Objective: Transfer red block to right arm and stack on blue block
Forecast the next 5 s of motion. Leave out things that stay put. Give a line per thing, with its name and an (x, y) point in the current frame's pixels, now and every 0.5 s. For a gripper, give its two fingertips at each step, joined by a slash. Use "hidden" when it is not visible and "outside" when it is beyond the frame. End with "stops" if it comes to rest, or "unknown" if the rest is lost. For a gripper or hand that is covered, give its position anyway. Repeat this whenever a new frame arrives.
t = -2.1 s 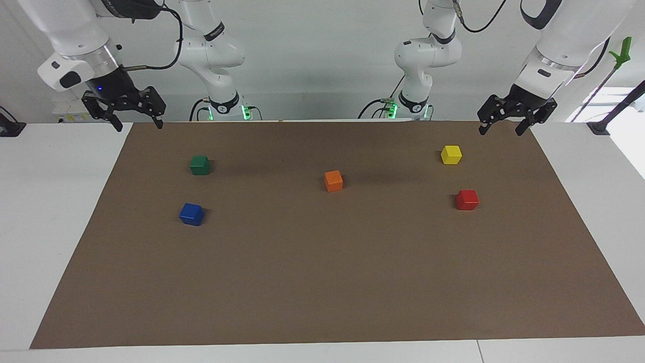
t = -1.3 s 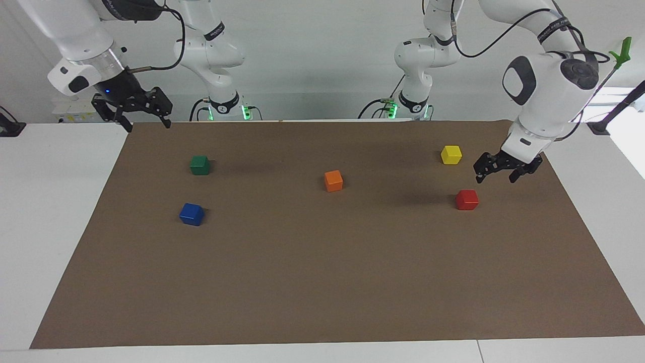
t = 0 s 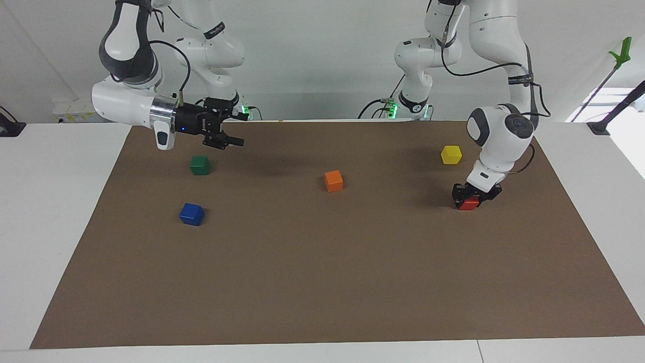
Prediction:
red block: (468, 201) (459, 182) (415, 143) (365, 118) (343, 108) (335, 101) stops
robot's left gripper: (457, 206)/(477, 206) (460, 195)/(474, 192) (409, 147)/(417, 138) (365, 131)/(367, 117) (340, 121)/(341, 106) (331, 109)/(331, 95) (333, 112)/(333, 98) (336, 114)/(335, 100) (337, 115)/(336, 101) (338, 115)/(337, 100) (352, 119)/(348, 95)
robot's right gripper: (244, 142)/(248, 119) (285, 134)/(278, 109) (315, 121)/(298, 99) (332, 112)/(311, 94) (334, 112)/(312, 94) (344, 119)/(323, 101) (351, 116)/(332, 99) (350, 116)/(331, 100) (352, 111)/(335, 98) (351, 105)/(338, 97) (348, 103)/(336, 94)

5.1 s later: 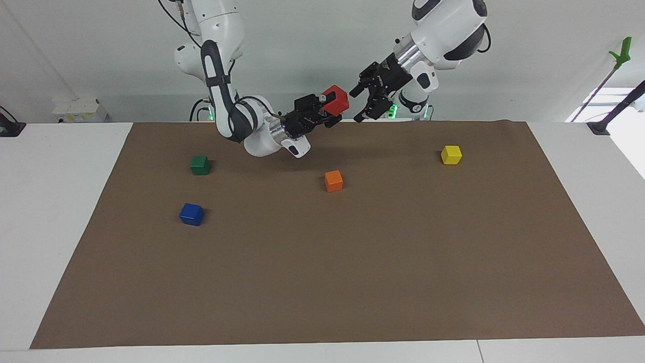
red block: (336, 100) (330, 106) (311, 115) (283, 127) (244, 144) (209, 163) (195, 187) (188, 204) (184, 207) stops
robot's left gripper: (358, 120)/(353, 96) (407, 136)/(407, 120) (453, 137)/(468, 122) (476, 132)/(505, 122) (465, 137)/(496, 130) (476, 138)/(508, 134) (476, 142)/(509, 140) (474, 140)/(508, 138) stops
robot's right gripper: (348, 103)/(336, 94) (345, 113)/(335, 105) (321, 122)/(319, 111) (289, 134)/(298, 125) (240, 152)/(256, 148) (202, 171)/(219, 172) (188, 193)/(205, 195) (182, 209)/(199, 212) (178, 212)/(194, 215) stops

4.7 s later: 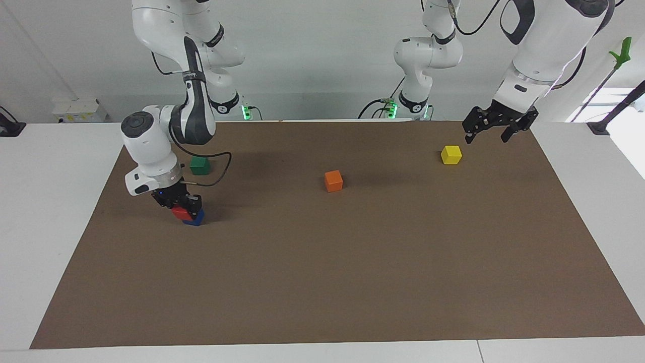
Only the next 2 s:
robot's right gripper: (178, 214)/(194, 217) (174, 211)/(199, 218) (160, 199)/(189, 204) (135, 152)/(171, 152) (130, 124)/(166, 123)

